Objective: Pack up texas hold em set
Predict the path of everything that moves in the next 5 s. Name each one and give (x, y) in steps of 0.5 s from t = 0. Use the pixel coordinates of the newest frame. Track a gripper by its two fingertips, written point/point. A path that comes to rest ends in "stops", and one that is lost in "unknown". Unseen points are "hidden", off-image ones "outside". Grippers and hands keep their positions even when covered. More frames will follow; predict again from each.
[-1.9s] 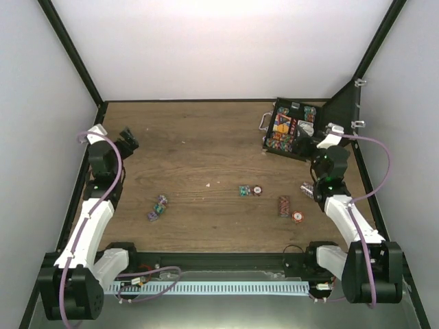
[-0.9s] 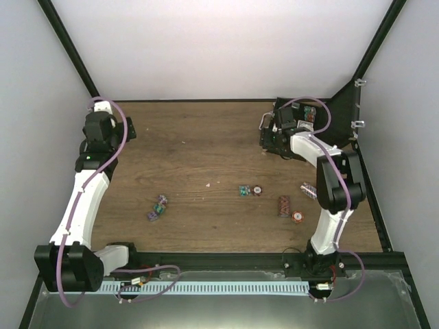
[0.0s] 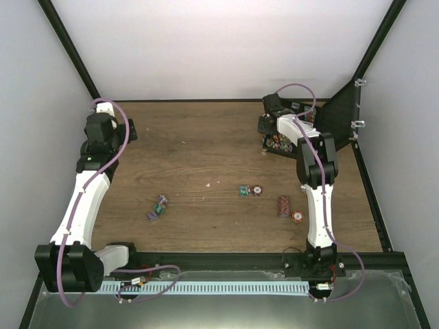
black poker case: (313, 123) (313, 123) (295, 123) (274, 127) (263, 129) stops
robot's right gripper: (264, 128)/(271, 129) (265, 128)/(269, 128) (252, 134)/(255, 134) (225, 150)/(228, 148) (213, 149)/(226, 144) (234, 175)/(251, 171) (235, 193)/(251, 189) (236, 196)/(248, 192) (236, 193)/(247, 191) (236, 177)/(244, 175) (252, 141)/(260, 140)

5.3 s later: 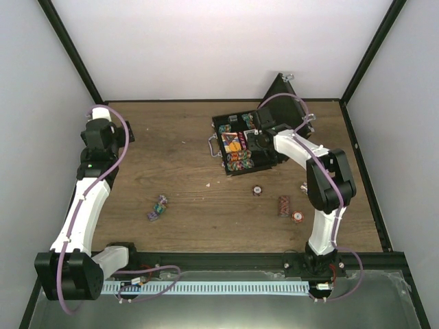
robot's right gripper: (253, 143)/(261, 142) (254, 150)/(262, 149) (251, 152)/(259, 152) (245, 154)/(252, 153) (244, 155)/(255, 153) (251, 141)/(265, 140) (248, 149)/(258, 150) (245, 152)/(256, 153) (241, 153)/(252, 153) (238, 154)/(249, 154) (240, 151)/(259, 150)

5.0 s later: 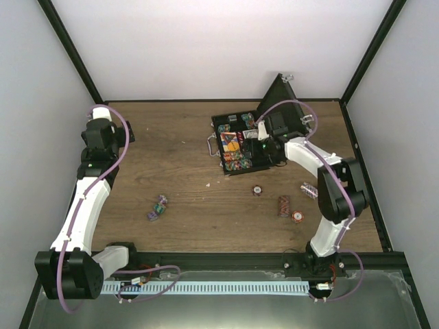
short dark red chip stack: (257, 191) (257, 191) (257, 191) hidden hidden hidden hidden hidden hidden hidden (204, 156)
robot's left gripper: (96, 127)/(124, 122) (97, 127)/(124, 122) (97, 127)/(124, 122) (97, 127)/(124, 122) (97, 127)/(125, 122) (140, 135)/(162, 132) (202, 176)/(212, 171) (217, 186)/(221, 183) (220, 185)/(221, 184) (217, 180)/(219, 179) (204, 156)/(205, 156)
robot's right gripper: (241, 150)/(259, 150) (247, 185)/(267, 185) (246, 192)/(264, 190) (248, 195)/(263, 193) (251, 194)/(262, 192) (247, 192)/(256, 190) (221, 193)/(228, 187) (215, 191)/(222, 185) (216, 190)/(223, 184) (210, 186)/(226, 173) (217, 159)/(223, 157)

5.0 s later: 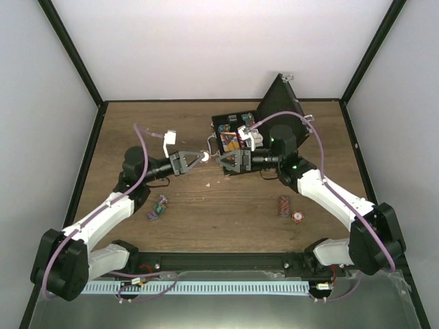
short dark red chip stack: (204, 156) (204, 155) (204, 156) (204, 155) (214, 149) (224, 145) hidden hidden hidden hidden hidden
robot's left gripper: (204, 155)/(205, 156) (204, 153)/(204, 154) (204, 154)/(204, 154) (204, 154)/(204, 154) (201, 150)/(203, 153) (135, 106)/(156, 103) (117, 122)/(143, 119) (109, 125)/(137, 122) stops
robot's right gripper: (217, 160)/(223, 158) (213, 161)/(213, 160) (207, 159)/(206, 158) (205, 158)/(205, 158) (204, 153)/(205, 153) (240, 152)/(244, 151) (260, 153)/(264, 153) (254, 153)/(258, 152) (252, 154)/(257, 153) (249, 154)/(258, 152) (245, 154)/(261, 149)

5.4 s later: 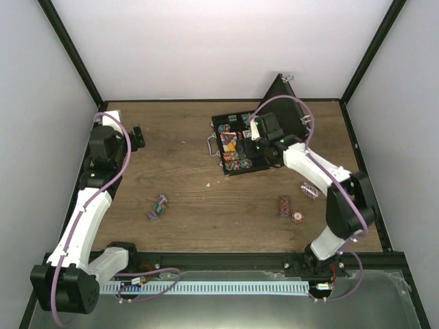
long red and black chip stack: (284, 206) (284, 206) (283, 206) (279, 206) (272, 205) (267, 194) (259, 170) (256, 162) (255, 159) hidden hidden
robot's right gripper: (236, 148)/(257, 143) (253, 174)/(276, 179) (271, 187)/(293, 199) (269, 201)/(284, 209) (267, 202)/(275, 207) (262, 187)/(268, 195) (258, 156)/(263, 164) (255, 156)/(260, 164) (256, 150)/(260, 158) (256, 150)/(262, 158) (255, 151)/(264, 162)

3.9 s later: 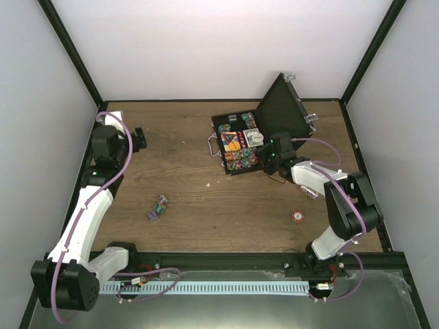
black poker case: (264, 128) (264, 128) (263, 128) (263, 128) (263, 128) (263, 128) (262, 128) (260, 128) (258, 128) stops
green and purple chip stack: (247, 153) (247, 153) (247, 153) (247, 153) (247, 153) (247, 153) (246, 153) (244, 152) (241, 152) (238, 151) (235, 151)
short dark red chip stack: (254, 151) hidden hidden hidden (254, 151) (254, 151) (254, 151) (251, 151) (248, 151) (245, 151) (243, 150)
robot's left gripper: (113, 128)/(140, 126) (114, 128)/(141, 126) (115, 128)/(142, 126) (115, 128)/(142, 126) (115, 128)/(142, 126) (115, 128)/(143, 126) (117, 129)/(144, 127) (118, 129)/(145, 127) (118, 129)/(145, 127) (133, 130)/(158, 130) (197, 160)/(210, 160)
robot's right gripper: (256, 151)/(260, 159) (256, 148)/(261, 156) (256, 152)/(263, 161) (252, 142)/(265, 154) (248, 133)/(265, 136) (260, 154)/(273, 155) (259, 156)/(272, 157) (254, 157)/(266, 158) (247, 159)/(260, 159) (246, 158)/(258, 159) (243, 158)/(255, 159)

